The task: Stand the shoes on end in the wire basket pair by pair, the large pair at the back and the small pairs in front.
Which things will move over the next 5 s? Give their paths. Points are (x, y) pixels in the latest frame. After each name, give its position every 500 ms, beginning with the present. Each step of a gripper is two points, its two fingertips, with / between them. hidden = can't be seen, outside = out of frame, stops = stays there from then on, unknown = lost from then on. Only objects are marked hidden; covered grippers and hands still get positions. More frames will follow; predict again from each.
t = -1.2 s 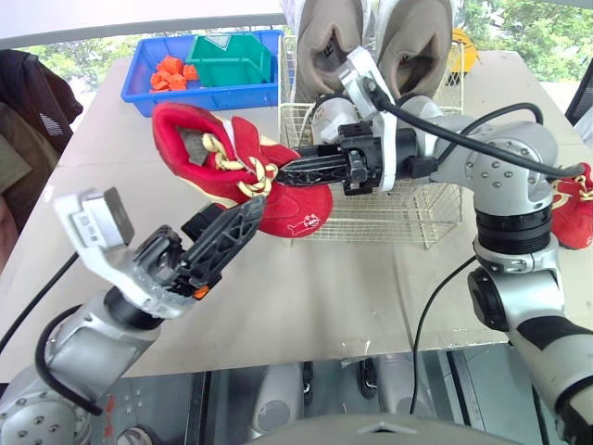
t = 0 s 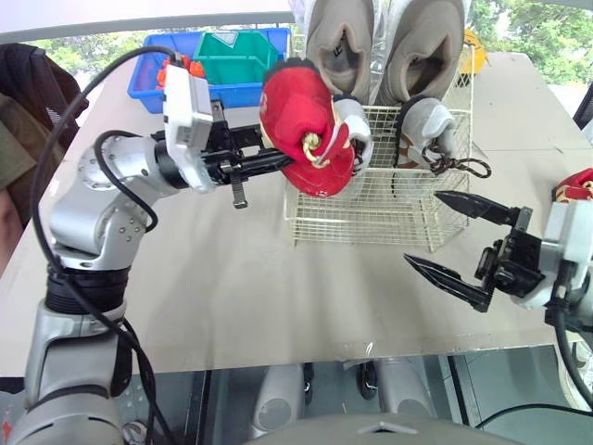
small red shoe: (307, 128) (311, 148) (316, 169) (321, 189) (321, 189) (321, 189) (321, 189) (321, 189) (321, 189) (318, 189) (306, 186)
small red shoe: (574, 209) (574, 209) (574, 209) (574, 209) (574, 209) (574, 209) (570, 208) (551, 209) (507, 223) (488, 250) (489, 216)
left gripper: (289, 148)/(296, 159) (288, 162)/(299, 184) (287, 176)/(301, 209) (285, 189)/(303, 234) (320, 194)/(339, 246) (355, 199)/(374, 258) (374, 201)/(394, 263) (373, 197)/(390, 258) (375, 189)/(391, 248) (372, 188)/(389, 247) (364, 195)/(374, 256)
right gripper: (403, 255)/(434, 194) (434, 246)/(466, 193) (465, 238)/(498, 191) (496, 229)/(531, 190) (528, 221)/(551, 194) (561, 213)/(570, 198) (577, 206)/(579, 199) (560, 203)/(563, 198) (517, 215)/(522, 210) (498, 250)/(503, 245) (492, 220)/(500, 215)

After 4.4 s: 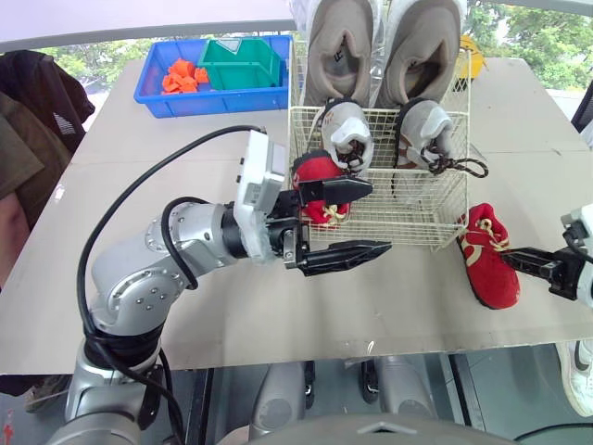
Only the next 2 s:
small red shoe: (321, 189) (308, 186) (296, 183) (288, 182) (288, 182)
small red shoe: (488, 257) (489, 223) (489, 189) (472, 170) (428, 172)
cream wire basket: (376, 148) (370, 149) (365, 150) stops
small white and grey shoe: (345, 141) (337, 140) (330, 139) stops
small white and grey shoe: (423, 141) (415, 143) (408, 146) stops
left gripper: (373, 187)/(392, 245) (365, 193)/(377, 254) (357, 199)/(362, 264) (340, 205)/(343, 270) (308, 212)/(319, 272)
right gripper: (499, 256)/(503, 251) (493, 226)/(500, 221) (487, 196)/(497, 191) (469, 182)/(482, 175) (433, 192)/(449, 180)

